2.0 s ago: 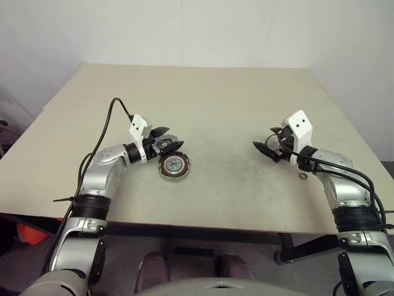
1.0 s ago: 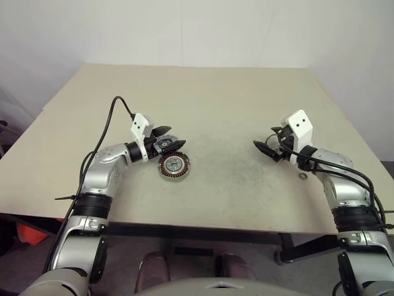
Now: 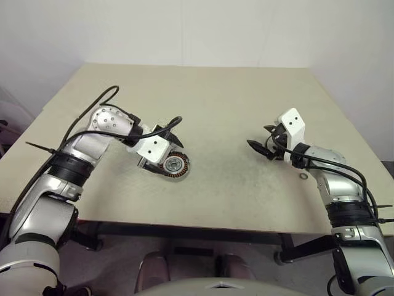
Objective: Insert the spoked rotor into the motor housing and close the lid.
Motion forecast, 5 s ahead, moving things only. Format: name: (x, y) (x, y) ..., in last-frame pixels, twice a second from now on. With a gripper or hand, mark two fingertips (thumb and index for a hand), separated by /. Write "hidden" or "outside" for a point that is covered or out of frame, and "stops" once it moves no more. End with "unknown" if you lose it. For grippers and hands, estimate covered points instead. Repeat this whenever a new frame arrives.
motor housing with copper coils: (174, 166) (174, 166) (174, 166) (174, 166) (175, 166) (176, 166) (178, 165) (181, 165) (183, 166) (184, 166) (180, 166)
grey round motor lid: (165, 144) (165, 144) (165, 144) (165, 144) (165, 144) (166, 144) (169, 143) (171, 143) (174, 144) (172, 146) (168, 146)
spoked rotor: (280, 146) (280, 146) (280, 146) (280, 146) (280, 146) (280, 147) (283, 148) (287, 149) stops
small metal washer: (303, 176) (303, 176) (303, 176) (303, 176) (303, 176) (304, 176) (307, 177) (310, 179) stops
left gripper: (183, 147)/(171, 175) (178, 153)/(160, 173) (167, 157)/(152, 171) (175, 158)/(158, 173) (179, 162)/(161, 174) (182, 162)/(165, 172) (183, 161)/(168, 172) (183, 162)/(169, 173) (187, 162)/(172, 173) (187, 166)/(172, 175) (191, 169)/(175, 176)
right gripper: (247, 140)/(263, 126) (254, 136)/(271, 122) (259, 132)/(276, 117) (261, 132)/(279, 118) (262, 129)/(281, 115) (263, 125)/(283, 111) (265, 122)/(285, 107) stops

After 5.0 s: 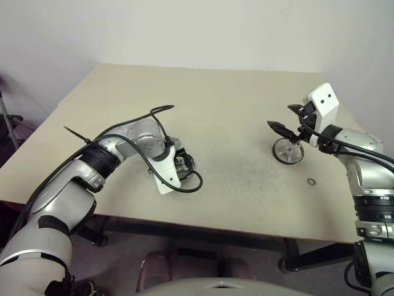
motor housing with copper coils: (180, 166) (180, 166) (179, 166) (180, 166) (183, 166) (187, 166) (189, 165) (194, 162) (217, 160) (241, 158) (247, 161)
grey round motor lid: (168, 146) (168, 146) (167, 145) (167, 145) (170, 144) (172, 145) (174, 145) (178, 143) (201, 142) (225, 141) (232, 141)
left gripper: (191, 169)/(175, 176) (190, 168)/(175, 176) (181, 165)/(168, 175) (177, 165)/(166, 174) (181, 164)/(170, 173) (184, 164)/(175, 171) (184, 163)/(177, 170) (187, 160)/(181, 168) (209, 159)/(203, 166) (232, 158)/(226, 165) (239, 158)/(233, 166)

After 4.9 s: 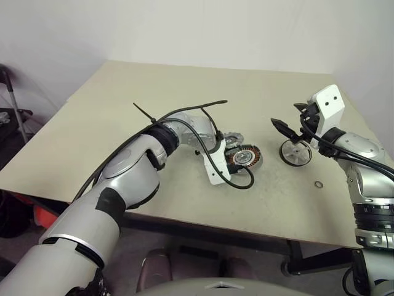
motor housing with copper coils: (246, 159) (250, 168) (250, 168) (251, 168) (250, 168) (249, 168) (249, 168) (249, 168) (248, 168) stops
grey round motor lid: (230, 141) (243, 144) (243, 144) (244, 144) (242, 144) (241, 144) stops
left gripper: (238, 158)/(232, 165) (243, 157)/(236, 171) (239, 123)/(234, 142) (221, 127)/(227, 138) (211, 127)/(218, 132) (204, 133)/(212, 137) (200, 136)/(208, 143) (199, 136)/(206, 143) (199, 134)/(206, 142) stops
right gripper: (270, 118)/(293, 104) (269, 117)/(292, 104) (267, 120)/(289, 107) (291, 150)/(314, 138) (299, 166)/(322, 156) (304, 174)/(327, 167) (306, 179)/(326, 174) (307, 183)/(324, 180) (310, 181)/(316, 179) (267, 149)/(273, 145) (243, 163)/(248, 159)

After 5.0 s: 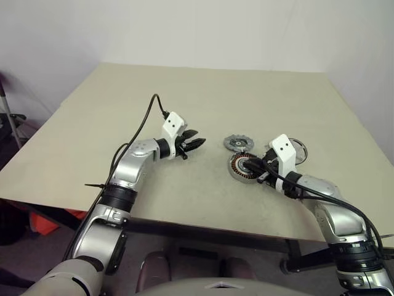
spoked rotor: (292, 152) (292, 152) (292, 152) (292, 152) (291, 151) (291, 151) (291, 149) (295, 148) (297, 149) (305, 150) (310, 150)
right gripper: (243, 163)/(248, 159) (239, 165)/(246, 160) (246, 163)/(256, 156) (281, 141)/(288, 138) (309, 135)/(312, 137) (309, 145)/(310, 148) (290, 147)/(291, 152) (283, 146)/(285, 152) (284, 148)/(285, 153) (294, 149)/(295, 154) (301, 148)/(302, 154)

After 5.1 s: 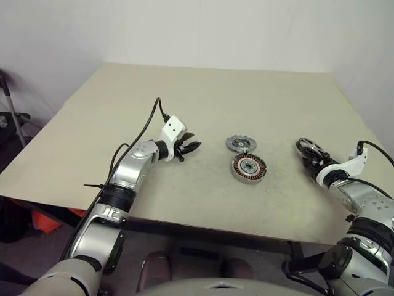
spoked rotor: (310, 150) (308, 148) (304, 146) (272, 139) (256, 150) (253, 161) (247, 157) (247, 157) (250, 159) (251, 161) (253, 163)
left gripper: (195, 134)/(202, 142) (195, 134)/(202, 142) (195, 135)/(201, 143) (199, 128)/(207, 134) (203, 122)/(210, 128) stops
right gripper: (302, 147)/(303, 154) (305, 145)/(306, 152) (306, 144)/(307, 151) (275, 138)/(276, 145) (260, 149)/(260, 156) (258, 160)/(257, 167) (251, 156)/(251, 163) (251, 156)/(251, 163) (253, 158)/(253, 164) (258, 152)/(256, 169) (262, 149)/(262, 171)

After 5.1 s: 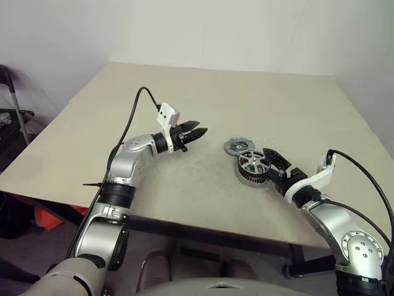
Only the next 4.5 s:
motor housing with copper coils: (253, 171) (252, 170) (253, 171) (252, 170) (251, 170) (251, 170) (251, 170) (251, 170) (249, 167) (218, 148)
spoked rotor: (254, 163) (253, 163) (253, 163) (253, 164) (253, 165) (253, 167) (252, 168) (252, 168) (250, 165) (219, 146)
right gripper: (263, 149)/(263, 170) (274, 136)/(276, 148) (258, 136)/(265, 138) (244, 151)/(255, 149) (244, 153)/(254, 151) (246, 147)/(257, 144) (249, 143)/(259, 140) (251, 158)/(259, 155) (265, 151)/(271, 149) (277, 144)/(283, 142)
human hand: outside outside outside outside outside outside outside (301, 131)/(273, 133) (261, 154)/(228, 162) (232, 144)/(203, 146)

